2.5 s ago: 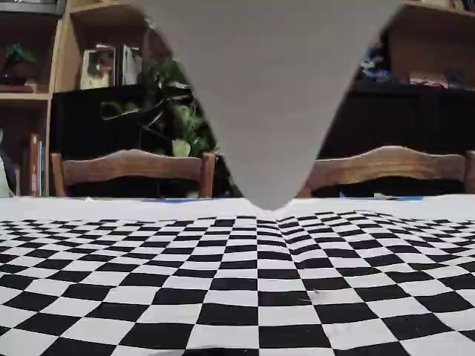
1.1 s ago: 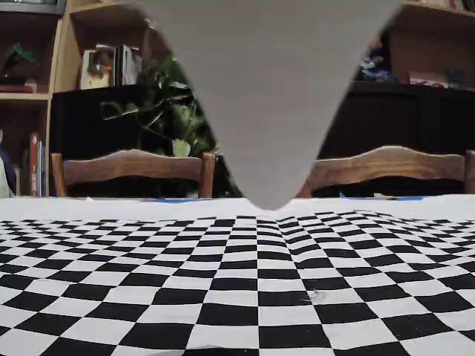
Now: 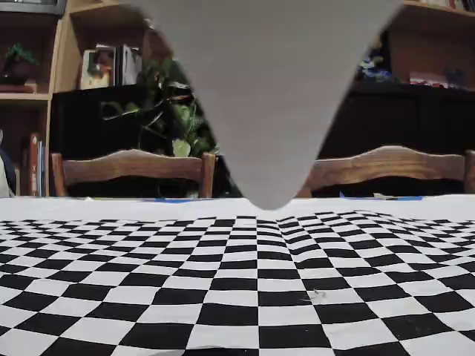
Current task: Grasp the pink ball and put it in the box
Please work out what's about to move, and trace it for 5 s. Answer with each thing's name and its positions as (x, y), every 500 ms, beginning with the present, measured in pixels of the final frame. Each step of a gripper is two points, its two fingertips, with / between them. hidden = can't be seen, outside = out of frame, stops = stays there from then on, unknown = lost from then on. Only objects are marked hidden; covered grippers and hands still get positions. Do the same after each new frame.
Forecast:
white robot gripper: (269, 203)/(269, 208) (269, 203)/(269, 208) (268, 191)/(268, 196) outside outside outside outside outside outside outside outside

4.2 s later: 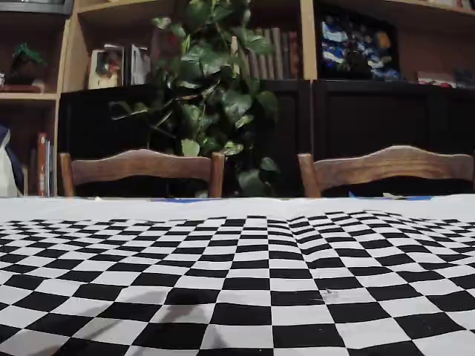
pink faceted ball: hidden hidden hidden hidden hidden (388, 241) (343, 242) (297, 243) (265, 244) (253, 244) (245, 244)

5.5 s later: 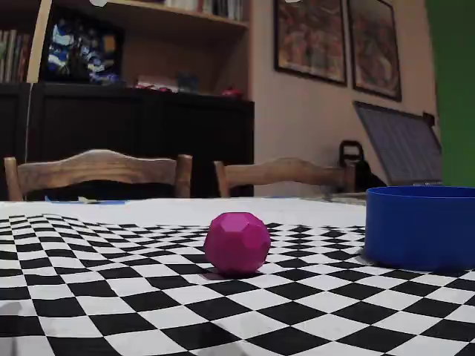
white robot gripper: (98, 3)/(292, 0) (97, 25)/(292, 23) (101, 37)/(291, 36) (107, 47)/(290, 47) (111, 70)/(289, 72) (114, 101)/(289, 105) (118, 125)/(289, 129) (123, 149)/(288, 154) (128, 171)/(287, 177) (133, 191)/(286, 196) (138, 208)/(286, 214)

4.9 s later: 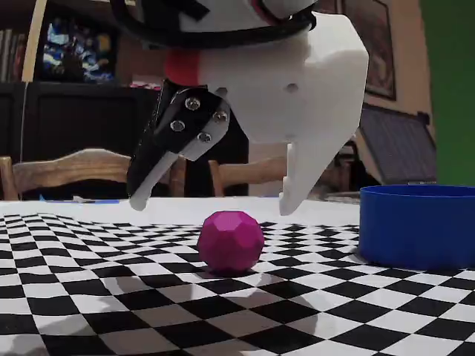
pink faceted ball: (231, 243) (231, 243) (231, 243) (231, 243) (230, 243) (229, 243) (229, 243) (230, 237) (237, 211) (244, 185) (248, 158)
white robot gripper: (137, 206)/(286, 212) (139, 217)/(285, 223) (141, 228)/(285, 234) (144, 225)/(284, 230) (146, 228)/(284, 232) (146, 236)/(284, 241) (160, 243)/(284, 246) (190, 242)/(284, 241) (198, 218)/(284, 216) (205, 193)/(284, 191) (210, 167)/(284, 164)

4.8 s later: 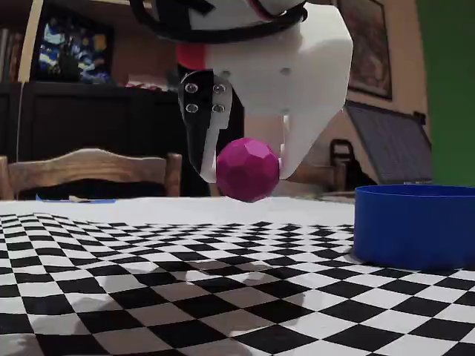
pink faceted ball: (248, 170) (247, 141) (247, 112) (246, 96) (246, 82) (246, 86) (246, 90) (246, 95) (246, 109) (247, 122) (247, 133)
white robot gripper: (210, 179)/(284, 176) (209, 150)/(284, 147) (208, 122)/(284, 118) (208, 106)/(283, 102) (209, 93)/(282, 89) (209, 96)/(282, 93) (209, 100)/(282, 96) (209, 106)/(282, 102) (210, 118)/(281, 115) (212, 130)/(280, 127) (213, 141)/(279, 138)

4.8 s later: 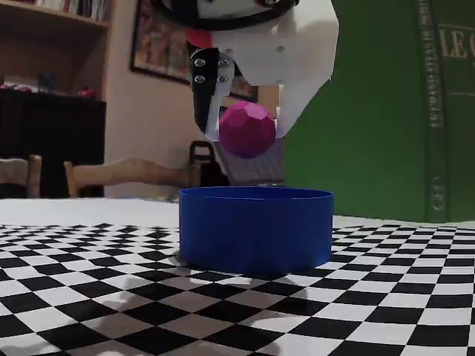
pink faceted ball: (247, 130) (247, 137) (247, 145) (247, 154) (247, 160) (247, 160) (247, 160) (247, 160) hidden hidden hidden
white robot gripper: (213, 138)/(280, 135) (214, 145)/(279, 142) (215, 153)/(278, 150) (215, 162)/(278, 159) (215, 167)/(278, 164) (215, 167)/(278, 164) (215, 167)/(278, 165) (207, 166)/(278, 163) (187, 161)/(277, 160) (178, 146)/(276, 147) (213, 91)/(275, 90)

